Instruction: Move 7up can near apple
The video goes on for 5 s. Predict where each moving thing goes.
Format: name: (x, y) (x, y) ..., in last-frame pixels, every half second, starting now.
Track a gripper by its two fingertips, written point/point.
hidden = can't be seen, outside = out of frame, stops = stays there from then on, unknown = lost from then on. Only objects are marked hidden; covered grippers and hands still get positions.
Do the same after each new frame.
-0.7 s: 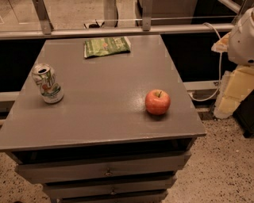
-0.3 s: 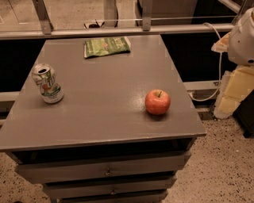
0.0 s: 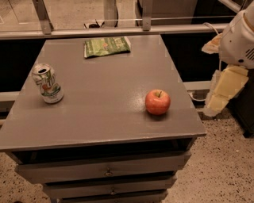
7up can: (48, 84) (48, 84) (48, 84) (48, 84) (48, 84) (48, 84) (48, 84) (48, 84) (48, 82) (51, 80) (64, 70)
robot gripper: (209, 113)/(203, 50) (169, 109)/(165, 52) (145, 106)/(142, 52) (129, 103)/(128, 51) (103, 100)/(106, 50) (73, 96)/(80, 51) (53, 96)/(63, 53) (40, 97)/(51, 56) (34, 93)/(45, 61) (34, 87)/(44, 63) (47, 74)/(57, 52)

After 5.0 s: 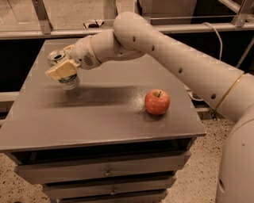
7up can: (64, 70) (74, 64) (84, 61) (100, 57) (127, 52) (151, 52) (169, 54) (173, 61) (170, 65) (168, 68) (168, 72)
robot gripper: (47, 74)/(57, 52) (58, 68)/(68, 46) (68, 64)/(78, 42) (84, 60)/(94, 39) (111, 54)/(121, 34) (135, 53)/(147, 33) (153, 54)/(167, 36) (157, 59)/(173, 44) (155, 62)/(171, 48) (153, 67)/(172, 51) (148, 73)/(179, 53)

